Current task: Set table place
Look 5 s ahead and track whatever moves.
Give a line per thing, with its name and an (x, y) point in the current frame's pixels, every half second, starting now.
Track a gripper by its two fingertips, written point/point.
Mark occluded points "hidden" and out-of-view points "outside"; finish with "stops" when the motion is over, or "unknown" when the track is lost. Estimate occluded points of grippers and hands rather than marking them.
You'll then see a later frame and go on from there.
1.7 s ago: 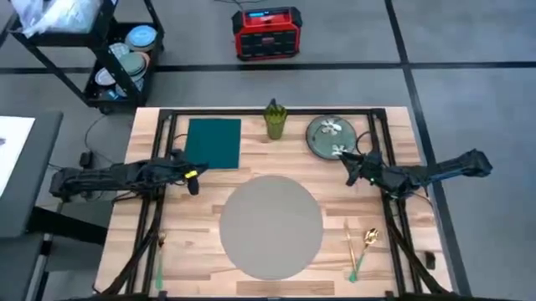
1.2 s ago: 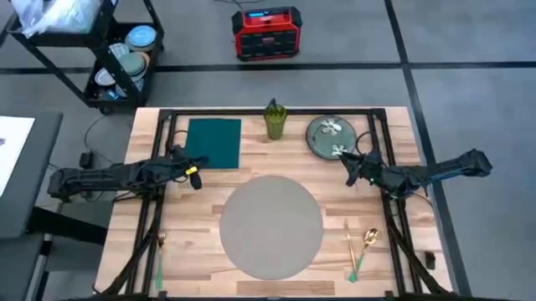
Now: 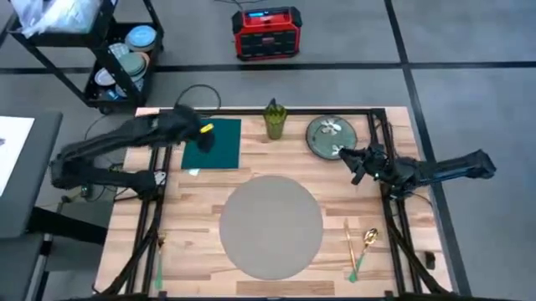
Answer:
dark teal napkin: (212, 144) (212, 144) (212, 144) (212, 144) (212, 144) (213, 145) (215, 147) (215, 148) (214, 150) (219, 150) (226, 149)
left gripper: (214, 135)/(210, 140) (209, 123)/(206, 129) (207, 112)/(203, 120) (208, 111)/(203, 120) (204, 113)/(199, 121) (206, 118)/(201, 124) (209, 120)/(204, 125) (209, 121)/(206, 125) (216, 122)/(213, 125) (229, 122)/(226, 125) (243, 125)/(241, 127)
right gripper: (338, 152)/(341, 149) (351, 126)/(358, 117) (350, 134)/(357, 120) (353, 135)/(359, 122) (352, 135)/(359, 122) (352, 132)/(358, 120) (352, 130)/(358, 118) (352, 130)/(358, 118) (353, 133)/(359, 120) (355, 136)/(360, 123) (355, 137)/(361, 125)

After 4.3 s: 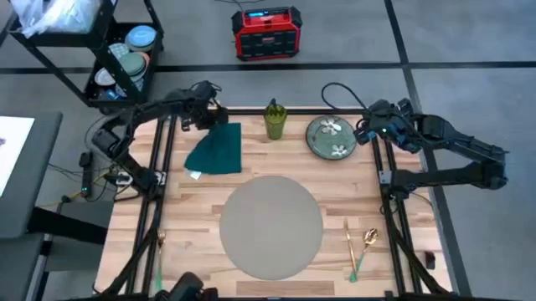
dark teal napkin: (216, 150) (224, 150) (231, 149) (243, 144) (249, 145) (256, 145) stops
green tumbler: (275, 122) (275, 122) (275, 122) (276, 121) (284, 130) (293, 139) stops
left gripper: (224, 121)/(222, 125) (237, 125)/(234, 127) (255, 125)/(252, 128) (265, 116)/(262, 120) (273, 120)/(270, 123) (281, 123)/(278, 126) (282, 126)/(277, 126) (281, 128)/(275, 125) (271, 115)/(263, 121) (273, 118)/(264, 128) (274, 124)/(264, 131)
right gripper: (354, 135)/(360, 123) (355, 136)/(361, 124) (355, 139)/(361, 126) (354, 140)/(360, 127) (353, 143)/(359, 130) (353, 146)/(358, 132) (353, 147)/(358, 134) (353, 149)/(358, 135) (352, 150)/(357, 137) (350, 149)/(355, 136) (347, 147)/(352, 134)

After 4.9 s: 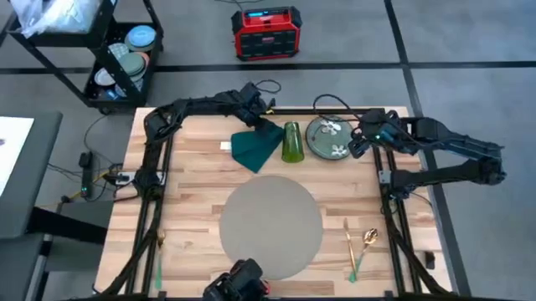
dark teal napkin: (256, 146) (256, 146) (256, 146) (252, 142) (248, 138) (233, 138) (211, 142) (224, 163) (222, 224) (210, 257) (208, 260)
left gripper: (274, 124)/(264, 131) (273, 124)/(266, 130) (272, 124)/(267, 129) (269, 119)/(265, 123) (266, 115)/(263, 118) (247, 122)/(244, 124) (226, 132)/(222, 134) (231, 152)/(228, 155) (219, 218)/(216, 222) (209, 250)/(207, 253) (209, 259)/(208, 263)
right gripper: (348, 147)/(353, 134) (343, 148)/(348, 134) (339, 148)/(344, 135) (339, 148)/(344, 135) (339, 148)/(344, 135) (339, 148)/(344, 135) (339, 149)/(344, 135) (339, 150)/(344, 136) (337, 154)/(341, 141) (335, 160)/(337, 146) (333, 163)/(334, 149)

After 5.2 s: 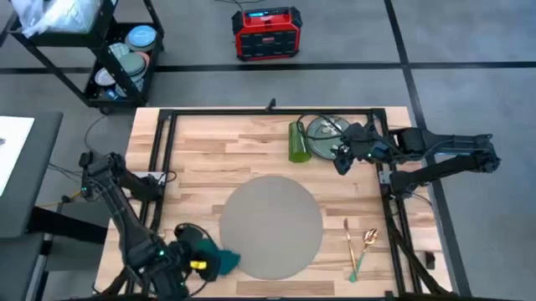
dark teal napkin: (212, 258) (218, 276) (207, 253) (200, 233) (200, 234) (198, 230) (197, 227) (198, 223) (198, 223) (199, 222) (202, 215)
left gripper: (212, 263)/(210, 267) (209, 269)/(207, 273) (204, 255)/(202, 258) (199, 240)/(197, 243) (200, 234)/(198, 237) (198, 222)/(196, 225) (198, 208)/(196, 212) (207, 193)/(203, 200) (219, 201)/(214, 209) (225, 199)/(221, 205) (227, 191)/(224, 196)
right gripper: (333, 163)/(333, 150) (333, 163)/(333, 150) (332, 161)/(331, 149) (329, 159)/(325, 147) (324, 160)/(320, 149) (319, 165)/(316, 155) (314, 170)/(311, 159) stops

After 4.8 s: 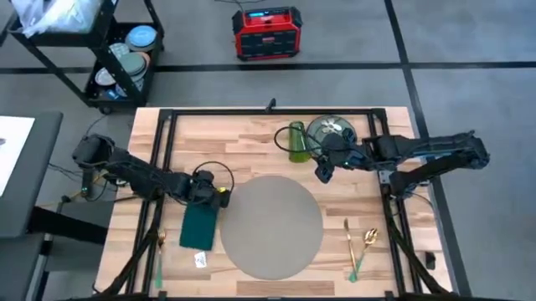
dark teal napkin: (201, 218) (204, 211) (204, 211) (211, 213) (209, 221) (203, 223) stops
left gripper: (227, 195)/(224, 200) (227, 185)/(224, 191) (217, 196)/(214, 201) (217, 212)/(214, 218) (214, 222)/(211, 227) (208, 222)/(205, 227) (207, 226)/(205, 231) (190, 246)/(185, 254) (178, 255)/(167, 263) (171, 259)/(158, 265) (166, 264)/(155, 267)
right gripper: (316, 170)/(312, 157) (317, 170)/(313, 157) (317, 171)/(314, 158) (317, 171)/(314, 158) (317, 171)/(314, 158) (317, 171)/(314, 158) (316, 170)/(313, 158) (303, 169)/(306, 157) (296, 168)/(301, 159) stops

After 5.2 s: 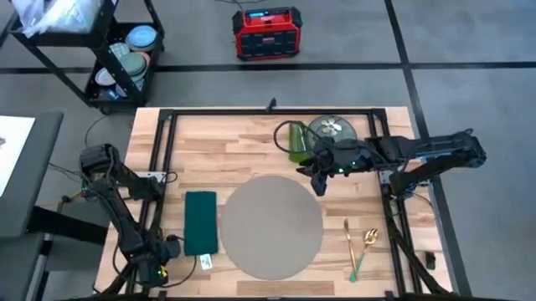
left gripper: (165, 264)/(156, 267) (172, 267)/(163, 271) (179, 270)/(170, 274) (188, 257)/(178, 263) (176, 261)/(165, 266) (167, 264)/(159, 267) (167, 266)/(161, 268) (167, 263)/(161, 266) (165, 259)/(158, 261) stops
right gripper: (296, 170)/(300, 162) (296, 164)/(299, 157) (296, 159)/(298, 152) (296, 159)/(299, 151) (296, 159)/(299, 151) (295, 154)/(298, 147) (294, 145)/(298, 138) (295, 138)/(298, 132) (296, 136)/(299, 130) stops

